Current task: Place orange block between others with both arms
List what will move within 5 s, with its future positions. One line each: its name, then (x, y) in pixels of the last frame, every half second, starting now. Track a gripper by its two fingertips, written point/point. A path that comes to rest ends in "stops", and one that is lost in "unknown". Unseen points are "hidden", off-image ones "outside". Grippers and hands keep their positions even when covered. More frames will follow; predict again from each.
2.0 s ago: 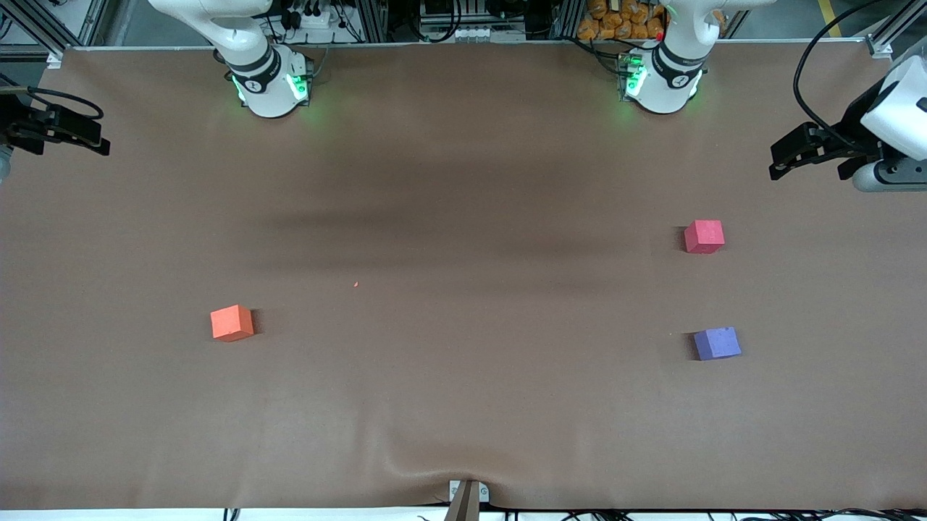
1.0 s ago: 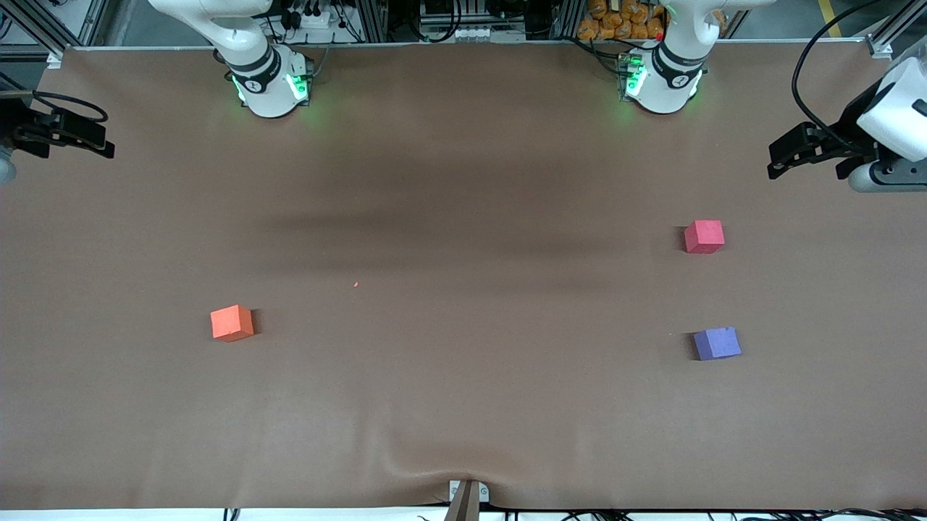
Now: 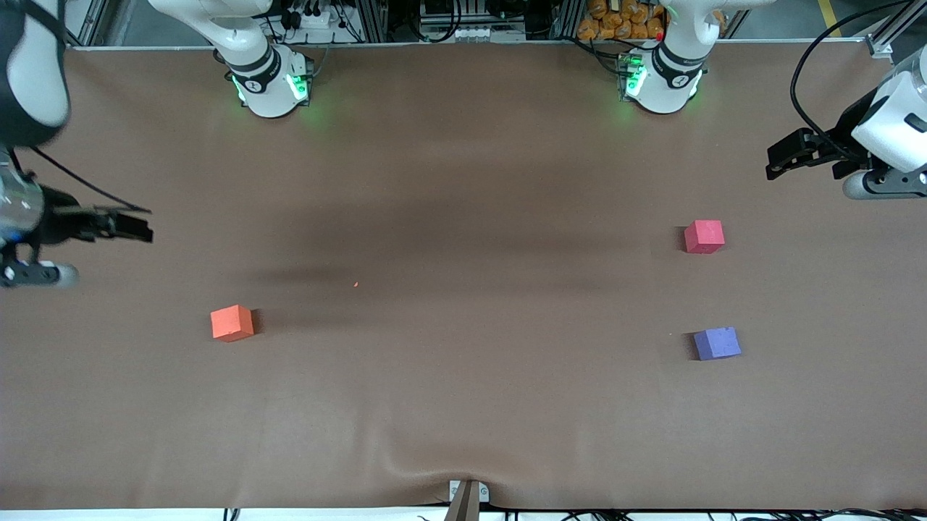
orange block: (232, 323) (232, 323) (232, 323) (232, 323) (233, 323) (221, 325) (229, 333) (260, 339) (333, 333) (416, 315) (452, 302)
robot's left gripper: (770, 175)/(831, 174) (770, 175)/(831, 174) (768, 178)/(829, 176) (770, 179)/(831, 177) (777, 180)/(837, 177) (783, 180)/(843, 177) (790, 181)/(850, 177) (795, 183)/(855, 178) (794, 183)/(854, 178) (796, 183)/(855, 178) (772, 197)/(829, 193)
robot's right gripper: (98, 238)/(151, 238) (164, 296)/(209, 295) (202, 332)/(242, 323) (210, 339)/(248, 324) (212, 335)/(248, 320) (197, 330)/(230, 317) (212, 332)/(233, 324) (244, 340)/(263, 333) (347, 335)/(368, 333) (416, 311)/(437, 310) (444, 296)/(466, 295)

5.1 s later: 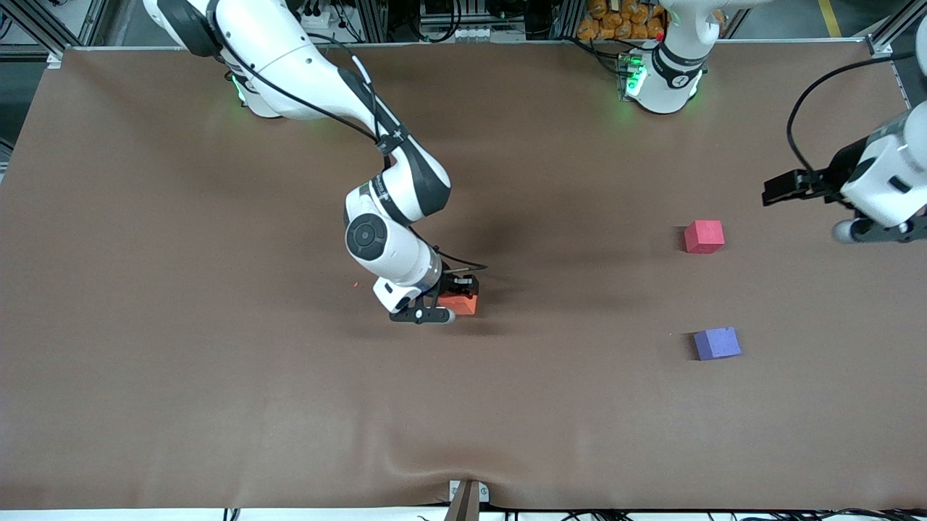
orange block: (458, 300) (463, 304) (473, 302) (484, 298) (490, 298) (490, 298) (490, 298) hidden hidden hidden hidden
robot's left gripper: (765, 201)/(821, 198) (698, 219)/(750, 222) (663, 238)/(713, 238) (653, 250)/(701, 248) (634, 262)/(680, 259) (564, 282)/(607, 276) (481, 295)/(521, 294) (472, 298)/(512, 300) (467, 298)/(505, 300) (465, 306)/(503, 307) (467, 307)/(503, 308)
robot's right gripper: (449, 294)/(471, 294) (455, 300)/(476, 302) (465, 296)/(486, 297) (471, 287)/(504, 288) (468, 299)/(505, 298) (403, 314)/(443, 314) (266, 298)/(313, 305) (110, 266)/(157, 277) (36, 252)/(89, 262) (31, 237)/(85, 246) (33, 219)/(89, 227)

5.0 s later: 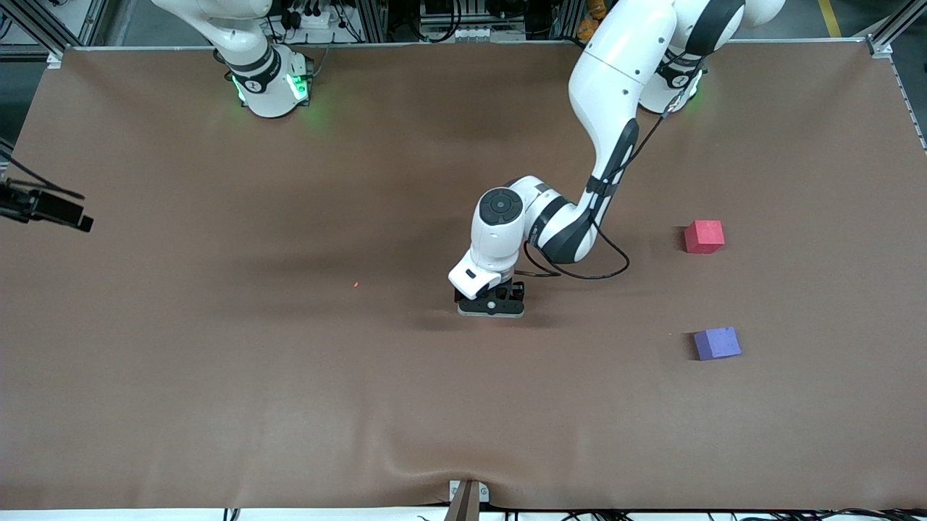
orange block: hidden hidden hidden (608, 297) (674, 285) (702, 287) stops
robot's left gripper: (467, 307)/(502, 308) (480, 306)/(502, 305) (508, 321)/(529, 314) (601, 317)/(623, 309) (669, 300)/(691, 295) (700, 300)/(722, 295) (701, 305)/(721, 298) (702, 307)/(722, 300) (694, 308)/(726, 298) (696, 302)/(735, 293) (742, 235)/(794, 233)
robot's right gripper: (33, 218)/(89, 226) (56, 203)/(113, 209) (55, 201)/(111, 208) (60, 196)/(115, 203) (65, 204)/(119, 210) (83, 216)/(137, 220) (101, 218)/(157, 220) (138, 217)/(194, 214) (159, 215)/(215, 209) (172, 219)/(228, 210) (141, 223)/(198, 218)

